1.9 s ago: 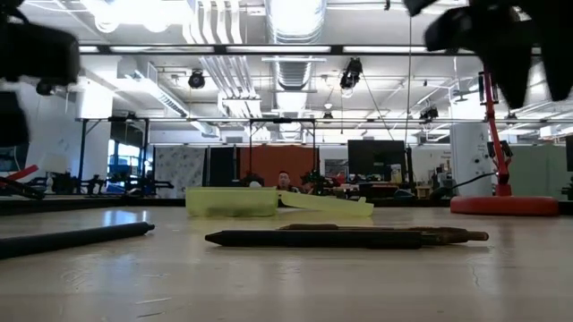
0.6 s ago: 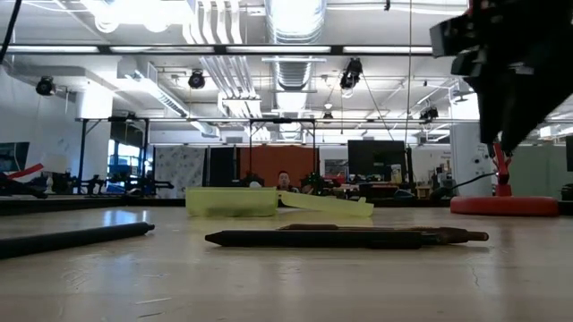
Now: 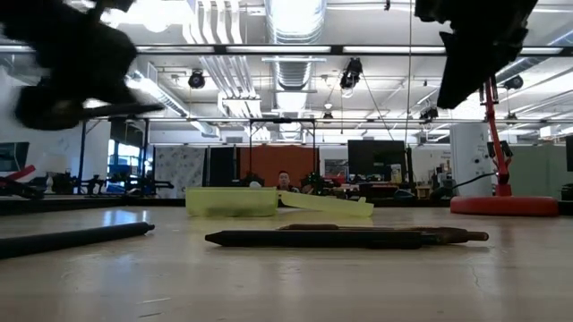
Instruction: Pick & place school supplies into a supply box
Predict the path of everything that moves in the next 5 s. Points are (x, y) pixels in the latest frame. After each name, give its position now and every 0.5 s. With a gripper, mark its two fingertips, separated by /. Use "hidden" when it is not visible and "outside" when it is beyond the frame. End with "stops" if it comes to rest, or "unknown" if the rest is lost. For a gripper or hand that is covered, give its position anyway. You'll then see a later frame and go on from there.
dark gray pen: (118, 110) (195, 138) (225, 185) (223, 210) stops
light green pen: hidden hidden hidden hidden hidden hidden hidden (239, 166) (220, 201) (215, 210) (215, 210)
robot's left gripper: (141, 116)/(141, 115) (209, 128)/(209, 128) (246, 159)/(251, 155) (217, 144)/(223, 139) (186, 93)/(190, 83) (172, 104)/(176, 94) (169, 93)/(172, 81) (158, 85)/(161, 72) (109, 109)/(112, 95) (136, 173)/(145, 161) (112, 229)/(125, 226)
robot's right gripper: (440, 109)/(447, 109) (431, 124)/(441, 122) (534, 139)/(515, 134) outside outside outside (343, 125)/(347, 126) (247, 124)/(253, 130) (234, 143)/(252, 150) (288, 119)/(305, 116) (333, 122)/(346, 114)

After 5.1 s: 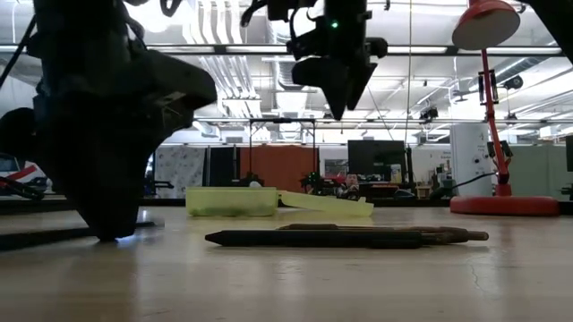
brown click pen: (382, 233) (382, 233) (382, 233) (382, 233) (382, 233) (379, 232) (354, 217) (298, 181) (260, 172) (251, 203) (249, 209)
dark green pen: (77, 233) (144, 195) (211, 157) (229, 196) (229, 210) stops
robot's left gripper: (95, 254)/(108, 253) (132, 220)/(132, 220) (227, 129)/(227, 129) (243, 162)/(249, 157) (237, 118)/(244, 109) (202, 100)/(212, 88) (185, 126)/(196, 112) (177, 121)/(187, 107) (159, 108)/(167, 92) (166, 108)/(169, 93) (233, 124)/(228, 111)
robot's right gripper: (339, 120)/(351, 110) (385, 95)/(392, 84) (395, 89)/(413, 92) (390, 120)/(397, 127) (379, 173)/(373, 181) (363, 218)/(354, 223) (363, 289)/(364, 274) (282, 210)/(283, 210) (248, 163)/(253, 166) (237, 152)/(249, 163) (338, 170)/(343, 172)

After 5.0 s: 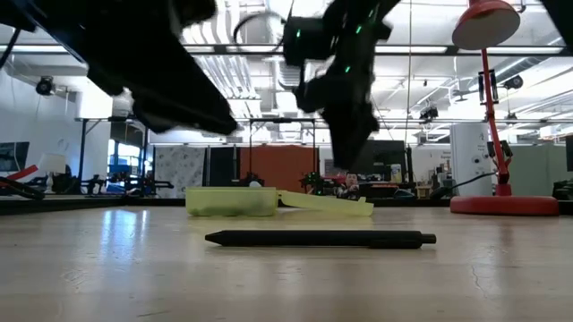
black click pen: (321, 239) (321, 239) (300, 178) (268, 143) (236, 181) (235, 207) stops
robot's left gripper: (233, 124)/(228, 111) (285, 213)/(282, 217) (269, 266)/(268, 267) (249, 122)/(250, 121) (228, 169)/(233, 165) (235, 140)/(244, 131) (226, 59)/(231, 47) (224, 11)/outside (202, 44)/(201, 27) (222, 14)/outside (173, 111)/(181, 108)
robot's right gripper: (338, 170)/(343, 172) (358, 132)/(363, 133) (401, 138)/(406, 139) (405, 119)/(414, 125) (376, 101)/(383, 111) (379, 110)/(387, 121) (384, 75)/(389, 90) outside/(362, 20) (354, 34)/(351, 50) (325, 12)/(325, 27) (386, 128)/(393, 131)

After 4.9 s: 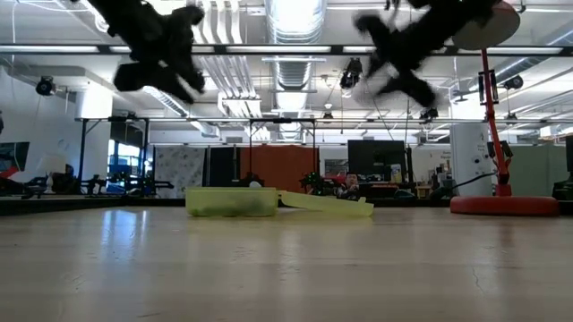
translucent yellow-green supply box: (276, 202) (276, 202) (276, 202) (276, 201) (277, 198) (279, 200) (280, 202) (272, 197) (259, 188) (247, 179) (237, 175)
robot's left gripper: (195, 101)/(203, 93) (222, 132)/(223, 131) (222, 178)/(223, 178) (216, 204)/(217, 203) (223, 203)/(224, 203) (229, 203)/(229, 203) (224, 207)/(224, 207) (220, 209)/(220, 209) (222, 208)/(223, 207) (228, 204)/(228, 204) (193, 158)/(193, 158)
robot's right gripper: (345, 91)/(351, 99) (400, 170)/(401, 171) (384, 212)/(385, 212) (365, 209)/(366, 210) (359, 181)/(360, 181) (356, 152)/(357, 153) (376, 217)/(377, 217) (350, 194)/(350, 195) (330, 152)/(331, 152) (281, 129)/(282, 129) (264, 133)/(264, 134)

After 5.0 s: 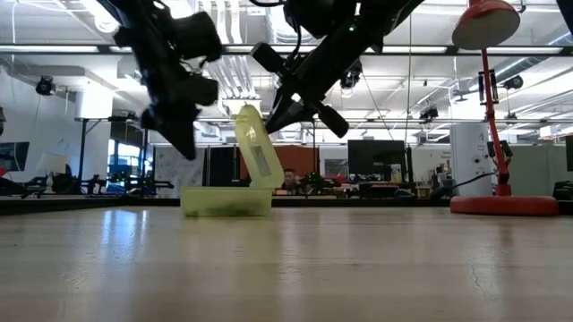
translucent yellow-green supply box: (237, 175) (235, 177) (227, 190) (239, 187) (245, 194) (246, 194) (240, 193) (238, 195) (239, 196) (244, 196) (249, 196)
black click pen: (229, 208) (228, 208) (228, 208) (235, 207) (244, 208) (245, 208) (237, 208) (235, 208) (237, 209) (243, 209) (249, 209)
brown click pen: (243, 210) (242, 210) (242, 210) (248, 208) (255, 210) (257, 210) (250, 209) (247, 209) (248, 211) (254, 211) (260, 211)
dark green pen: (223, 211) (222, 211) (222, 211) (229, 210) (237, 211) (239, 211) (231, 210) (229, 211) (231, 211) (237, 212) (243, 212)
dark gray pen: (217, 212) (216, 212) (216, 212) (223, 211) (230, 212) (232, 212) (225, 211) (222, 212) (225, 212) (230, 213) (236, 213)
light green pen: (204, 212) (203, 212) (203, 212) (213, 210) (221, 211) (223, 211) (216, 211) (213, 212) (216, 212) (222, 213) (227, 213)
robot's left gripper: (193, 158)/(193, 158) (148, 144)/(149, 144) (160, 201)/(160, 201) (201, 182)/(202, 181) (195, 168)/(196, 167) (229, 167)/(230, 166) (224, 183)/(224, 183) (213, 142)/(214, 142) (196, 164)/(196, 163) (213, 195)/(213, 195) (220, 109)/(220, 108)
robot's right gripper: (264, 133)/(264, 134) (250, 130)/(251, 131) (227, 164)/(227, 165) (221, 190)/(221, 191) (234, 178)/(235, 178) (234, 169)/(235, 169) (260, 154)/(261, 154) (259, 182)/(260, 182) (255, 166)/(256, 166) (256, 137)/(256, 137) (312, 65)/(312, 66)

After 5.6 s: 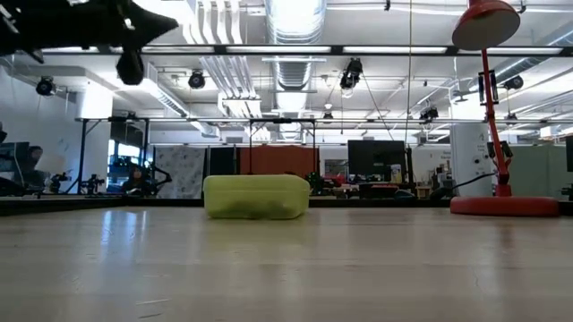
robot's left gripper: (180, 28)/(180, 27) (172, 27)/(172, 26) (166, 67)/(166, 66) (151, 65)/(150, 64) (152, 60)/(151, 59) (151, 68)/(151, 67) (149, 83)/(149, 82) (148, 81)/(148, 80) (149, 72)/(148, 72) (149, 66)/(148, 66) (153, 82)/(153, 81)
robot's right gripper: outside outside outside (477, 45)/(477, 46) (447, 54)/(447, 55) (453, 57)/(453, 58) (447, 80)/(447, 81) (446, 80)/(446, 81) (451, 94)/(450, 95) (468, 85)/(467, 85) (468, 85)/(467, 85)

